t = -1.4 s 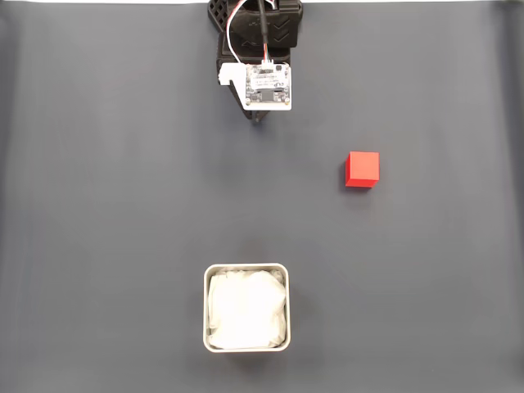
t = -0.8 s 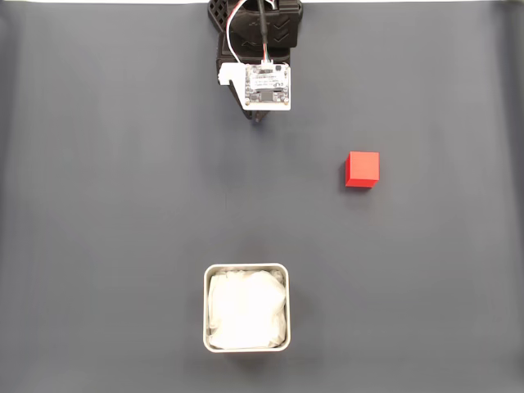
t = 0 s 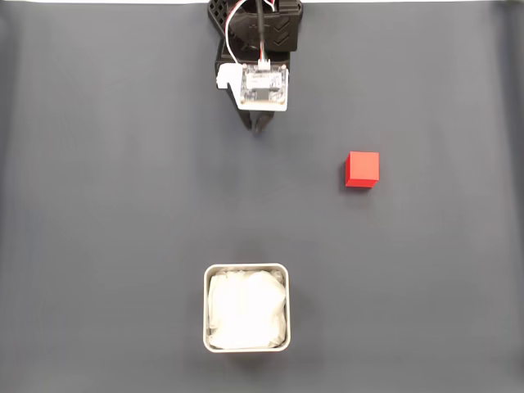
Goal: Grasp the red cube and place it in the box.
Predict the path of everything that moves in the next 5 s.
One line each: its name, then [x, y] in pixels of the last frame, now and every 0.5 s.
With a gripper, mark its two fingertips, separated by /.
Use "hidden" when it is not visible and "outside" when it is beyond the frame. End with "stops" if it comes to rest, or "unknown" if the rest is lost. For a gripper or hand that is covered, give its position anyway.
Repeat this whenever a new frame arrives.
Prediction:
black gripper: [250, 129]/[257, 131] [251, 127]/[260, 129] [253, 125]/[264, 127] [264, 124]/[276, 125] [282, 124]/[295, 124] [301, 124]/[316, 123] [323, 128]/[351, 117] [338, 135]/[389, 110] [341, 145]/[399, 113] [343, 155]/[402, 120] [342, 161]/[399, 130]

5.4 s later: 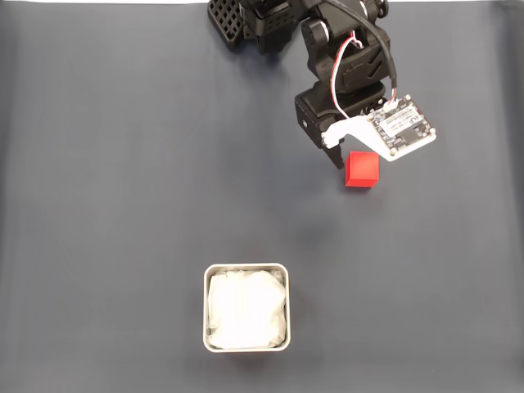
red cube: [362, 169] [362, 169] [362, 169] [364, 169] [368, 168] [373, 168] [378, 166] [379, 166] [380, 167] [381, 168] [384, 175]
black gripper: [341, 168]/[396, 137] [343, 171]/[398, 140] [346, 174]/[399, 143] [349, 176]/[401, 146] [354, 177]/[404, 146] [359, 178]/[406, 146] [365, 175]/[397, 156] [365, 175]/[393, 159] [365, 176]/[393, 160] [366, 176]/[395, 161] [368, 183]/[400, 168]

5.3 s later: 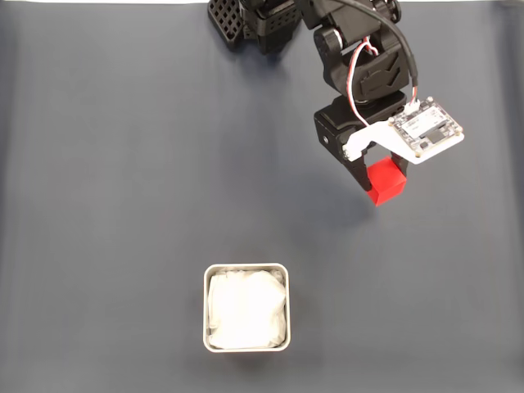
red cube: [385, 181] [372, 201] [342, 227] [309, 254] [277, 277] [258, 292] [248, 301] [245, 307] [244, 309] [245, 306] [246, 310]
black gripper: [368, 190]/[403, 174] [353, 209]/[391, 197] [320, 232]/[365, 227] [287, 256]/[334, 257] [255, 278]/[301, 282] [237, 292]/[282, 298] [227, 301]/[272, 309] [224, 308]/[269, 315] [223, 309]/[268, 316] [224, 310]/[293, 292] [224, 308]/[332, 293]

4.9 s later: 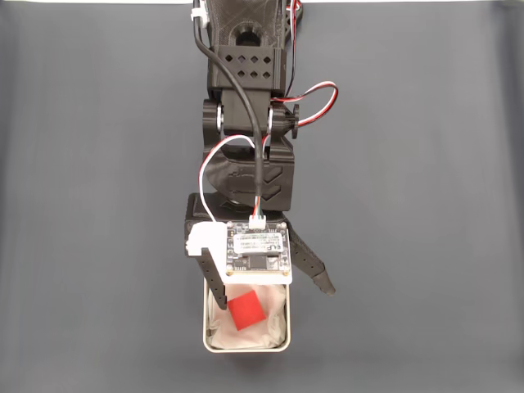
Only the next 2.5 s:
black gripper: [224, 309]/[332, 293] [224, 308]/[332, 294] [225, 306]/[323, 296] [246, 275]/[258, 278] [250, 182]/[260, 184] [253, 129]/[260, 132]

